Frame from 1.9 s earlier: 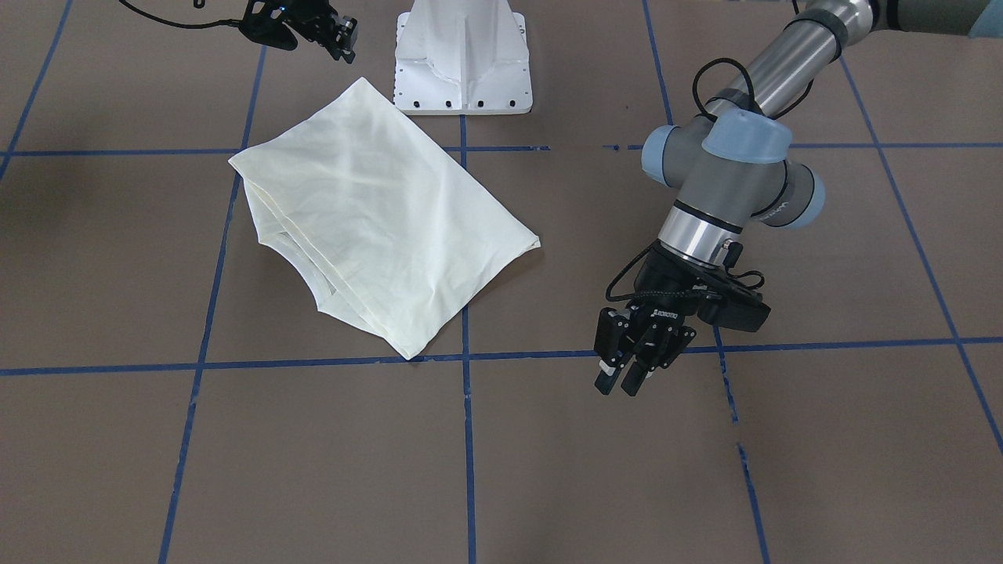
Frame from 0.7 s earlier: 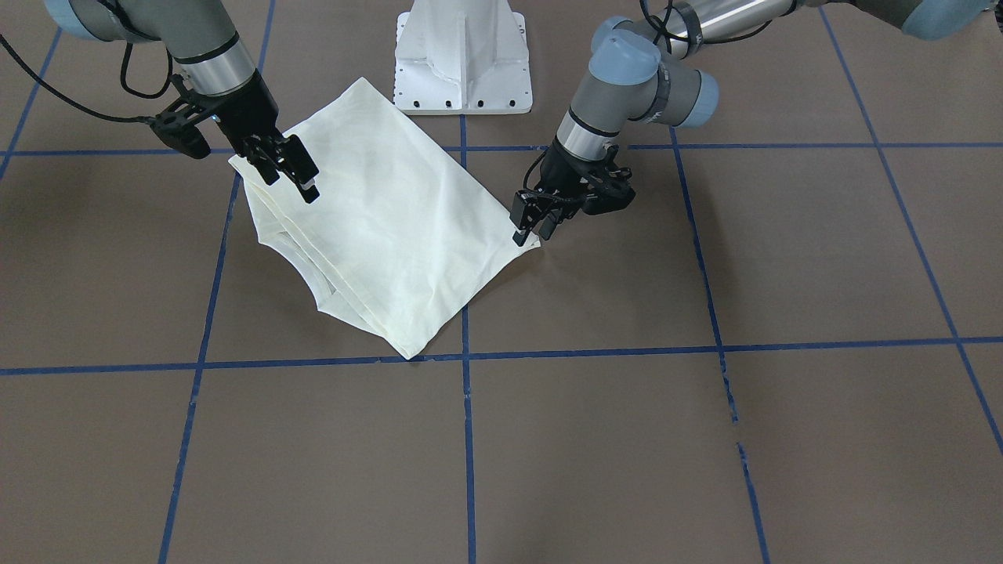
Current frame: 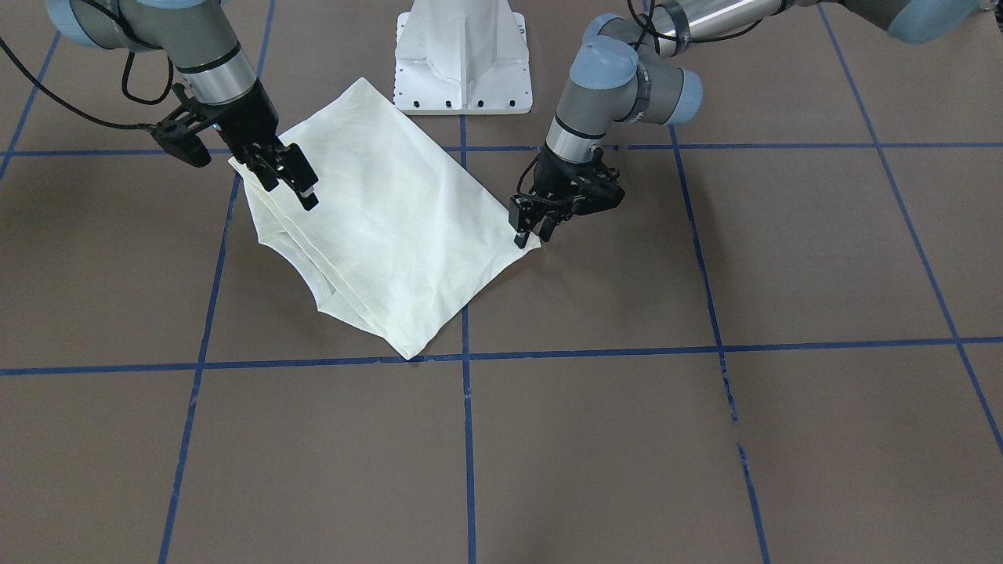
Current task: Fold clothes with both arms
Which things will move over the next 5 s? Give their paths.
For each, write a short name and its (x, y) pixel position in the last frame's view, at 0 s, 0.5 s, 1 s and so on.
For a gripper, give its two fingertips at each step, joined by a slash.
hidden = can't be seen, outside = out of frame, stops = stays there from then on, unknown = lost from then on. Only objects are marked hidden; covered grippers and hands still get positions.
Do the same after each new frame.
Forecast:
white folded T-shirt: (381, 219) (406, 249) (432, 280) (453, 304) (458, 313) (464, 322) stops
robot's left gripper: (542, 241)/(518, 246) (536, 252)/(535, 252) (569, 311)/(568, 311) (566, 432)/(564, 432) (590, 426)/(565, 428) (598, 373)/(570, 371) (596, 369)/(568, 367) (596, 369)/(568, 367) (596, 369)/(568, 367) (594, 366)/(566, 365) (571, 284)/(547, 283)
robot's right gripper: (312, 208)/(276, 191) (311, 209)/(275, 191) (313, 207)/(276, 190) (322, 204)/(285, 188) (369, 210)/(332, 193) (405, 218)/(371, 199) (407, 217)/(378, 201) (405, 212)/(380, 198) (397, 207)/(385, 200) (393, 202)/(391, 201) (394, 193)/(393, 192)

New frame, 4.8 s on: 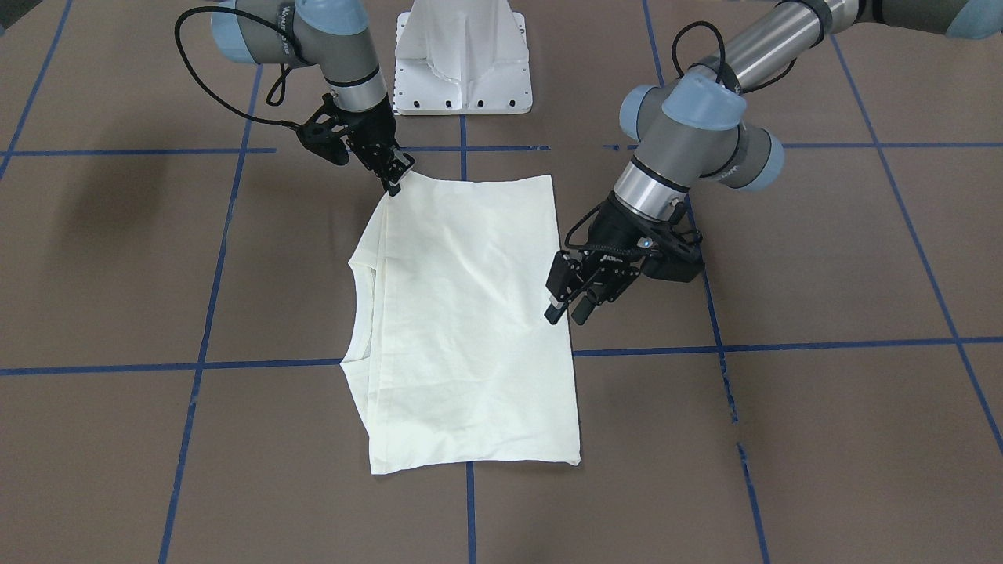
white folded T-shirt: (465, 324) (465, 324) (465, 324) (465, 324) (466, 311) (466, 278) (467, 245) (469, 248) (472, 254) (473, 267) (475, 281)
robot's left gripper: (575, 322)/(550, 321) (565, 218)/(542, 220) (557, 185)/(535, 191) (556, 185)/(537, 190) (552, 185)/(539, 189) (536, 169)/(535, 170) (516, 81)/(515, 81) (526, 94)/(525, 95) (533, 107)/(532, 107) (541, 144)/(540, 144) (545, 206)/(544, 206)
robot's right gripper: (395, 194)/(393, 193) (394, 192)/(392, 191) (393, 192)/(391, 191) (393, 192)/(391, 191) (393, 192)/(391, 191) (393, 188)/(391, 187) (371, 142)/(369, 142) (375, 173)/(373, 172) (382, 186)/(380, 185) (390, 224)/(388, 223) (397, 244)/(395, 243)

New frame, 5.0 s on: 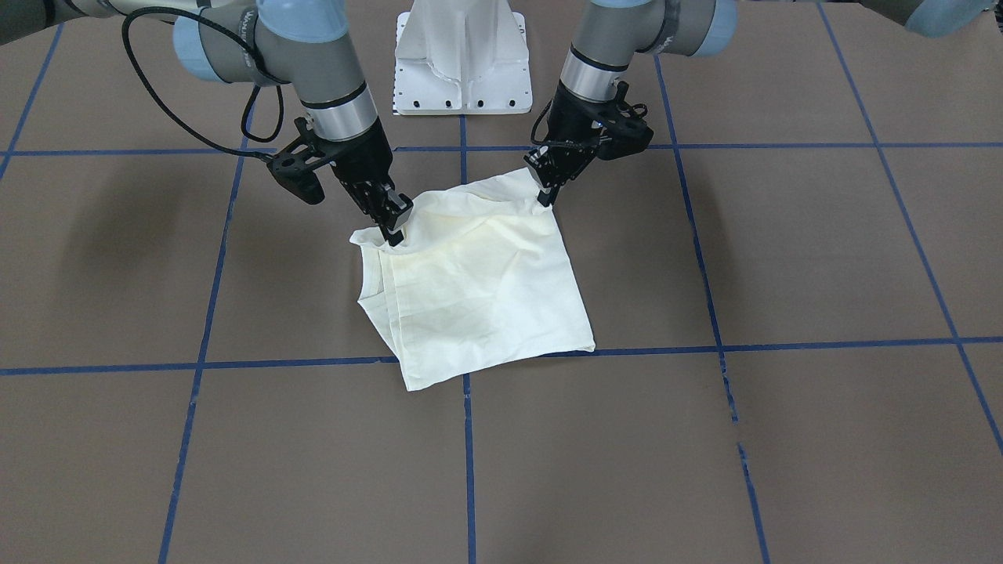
white folded T-shirt: (475, 280) (478, 288) (482, 299) (486, 312) (490, 324) (498, 341) (505, 348) (511, 353) (517, 357) stops
robot's left gripper: (545, 203)/(544, 204) (558, 239)/(557, 239) (570, 272)/(569, 273) (581, 309)/(580, 309) (590, 328)/(589, 328) (602, 337)/(601, 337) (630, 356)/(629, 357) (679, 382)/(659, 388) (671, 362)/(642, 368) (620, 306)/(593, 308) (618, 288)/(618, 288)
robot's right gripper: (395, 243)/(393, 242) (403, 280)/(401, 279) (410, 312)/(408, 311) (409, 341)/(407, 340) (418, 364)/(416, 363) (433, 389)/(430, 387) (448, 404)/(444, 401) (478, 423)/(444, 397) (492, 419)/(446, 387) (489, 407)/(448, 379) (473, 404)/(464, 397)

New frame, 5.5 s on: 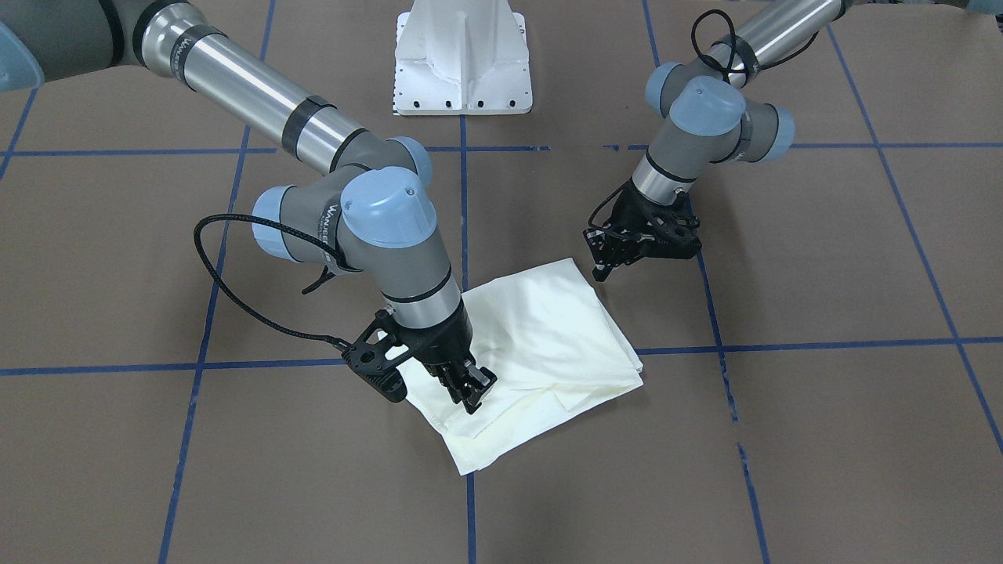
robot's left gripper: (596, 279)/(596, 279) (569, 283)/(569, 283) (549, 243)/(549, 242) (542, 204)/(542, 204) (547, 232)/(547, 232) (550, 266)/(550, 266) (561, 272)/(560, 272) (607, 259)/(607, 259) (750, 260)/(750, 260) (989, 263)/(968, 259) outside
robot's right gripper: (473, 408)/(462, 400) (457, 407)/(442, 396) (453, 409)/(438, 398) (453, 410)/(436, 398) (405, 394)/(378, 374) (333, 379)/(293, 352) (328, 377)/(288, 350) (309, 377)/(269, 350) (175, 344)/(131, 326) outside outside

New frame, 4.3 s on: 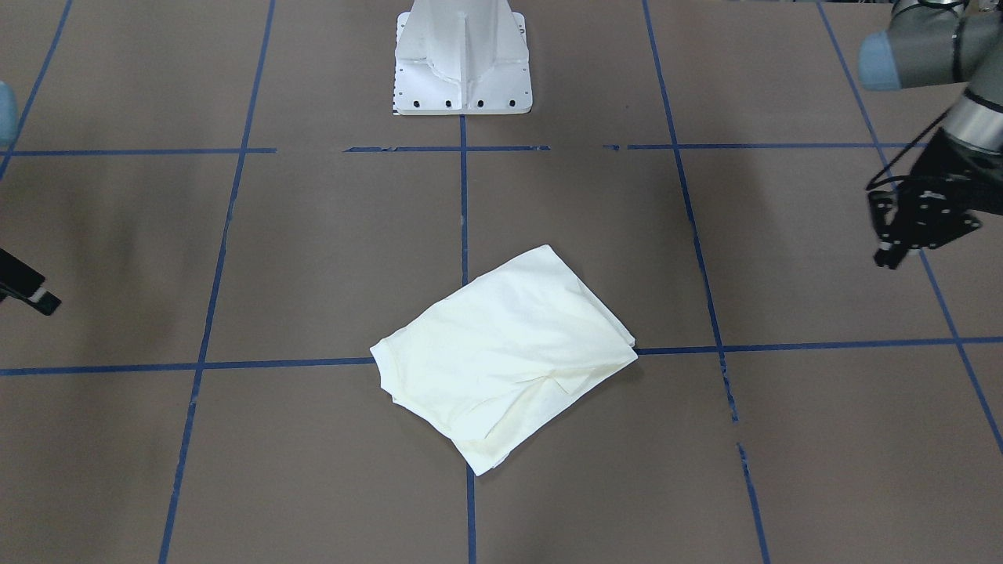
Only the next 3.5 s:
robot's left gripper: (875, 266)/(871, 265) outside outside outside stops
robot's right gripper: (63, 312)/(15, 302) outside outside outside outside outside outside outside

